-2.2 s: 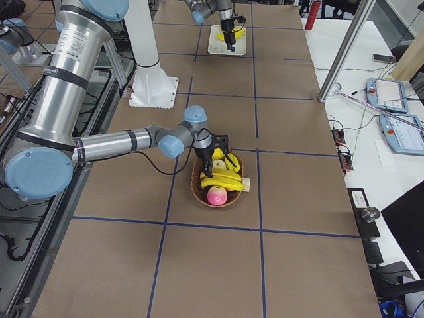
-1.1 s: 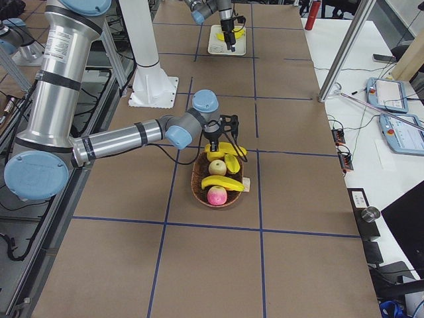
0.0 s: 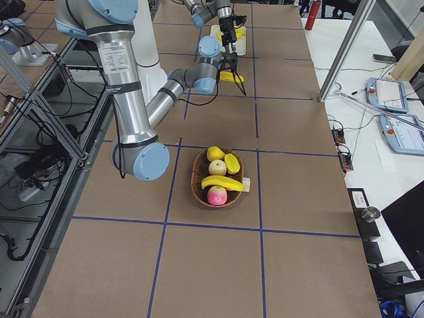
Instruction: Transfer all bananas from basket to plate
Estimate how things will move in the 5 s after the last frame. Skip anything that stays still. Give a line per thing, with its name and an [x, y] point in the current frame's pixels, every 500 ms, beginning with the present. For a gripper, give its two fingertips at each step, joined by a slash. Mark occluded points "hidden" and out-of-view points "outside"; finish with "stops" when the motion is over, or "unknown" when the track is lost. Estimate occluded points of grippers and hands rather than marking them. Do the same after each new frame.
yellow banana: [230, 77] [223, 69] [220, 65] [219, 64] [222, 56] [225, 48] [229, 40] stops
robot's left gripper: [227, 54]/[233, 52] [227, 61]/[234, 57] [221, 66]/[227, 62] [217, 69]/[222, 65] [218, 69]/[220, 68] [224, 66]/[226, 65] [233, 53]/[234, 54] [232, 42]/[234, 44] [233, 41]/[234, 43] [234, 40]/[235, 43] [233, 36]/[235, 42]
robot's right gripper: [218, 72]/[218, 79] [210, 64]/[210, 71] [206, 59]/[206, 66] [206, 59]/[206, 66] [205, 54]/[205, 68] [206, 51]/[207, 68] [212, 57]/[212, 74] [218, 64]/[217, 80] [219, 65]/[217, 81] [218, 69]/[216, 85] [217, 82]/[215, 97]

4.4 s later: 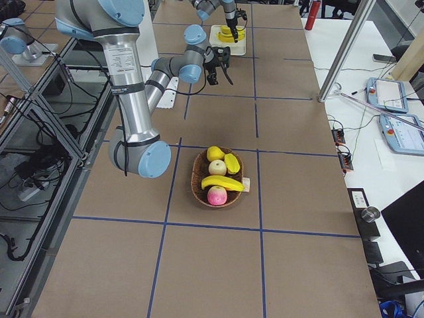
yellow banana: [223, 183] [223, 183] [223, 183] [223, 183] [223, 183] [223, 183] [223, 183] [223, 183] [223, 177] [223, 171] [222, 135]
robot's left gripper: [234, 41]/[235, 43] [233, 37]/[236, 43] [232, 37]/[234, 42] [233, 43]/[237, 47] [231, 49]/[235, 52] stops
robot's right gripper: [218, 67]/[217, 83] [217, 76]/[214, 92] [216, 100]/[214, 114] [219, 133]/[216, 145] [221, 161]/[219, 173] [221, 170]/[219, 183] [221, 172]/[219, 185] [218, 172]/[216, 185] [216, 176]/[215, 183] [216, 168]/[215, 173] [221, 129]/[220, 135]

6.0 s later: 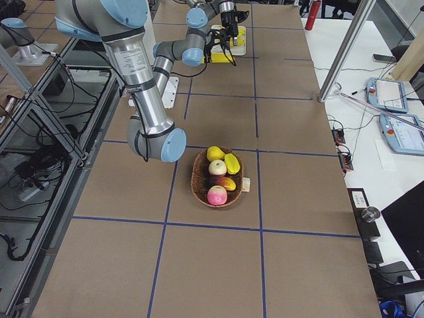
yellow banana: [219, 58] [218, 57] [217, 56] [218, 57] [219, 57] [220, 58] hidden hidden hidden hidden [227, 48]
robot's left gripper: [228, 51]/[234, 47] [222, 53]/[228, 49] [213, 59]/[219, 55] [214, 61]/[217, 59] [216, 61]/[218, 60] [230, 59]/[231, 60] [233, 48]/[234, 50] [229, 46]/[231, 49] [233, 37]/[236, 44] [243, 14]/[244, 20] outside/[236, 5]
robot's right gripper: [210, 55]/[210, 62] [205, 53]/[205, 60] [204, 53]/[205, 60] [204, 53]/[204, 59] [204, 47]/[205, 63] [217, 54]/[217, 70] [232, 76]/[234, 90] [235, 89]/[238, 103] [238, 101]/[242, 116] [245, 144]/[253, 163] [248, 180]/[255, 203]

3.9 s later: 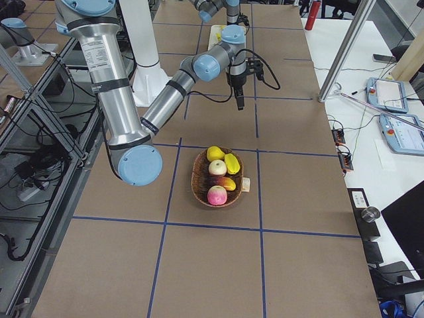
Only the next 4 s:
robot's left gripper: [232, 41]/[234, 46] [243, 17]/[243, 23] [239, 1]/[238, 7] outside stops
robot's right gripper: [238, 98]/[241, 113] [244, 138]/[252, 156] [248, 176]/[255, 199] [236, 203]/[240, 227] [230, 207]/[230, 233] [228, 214]/[227, 240] [227, 223]/[228, 250] stops

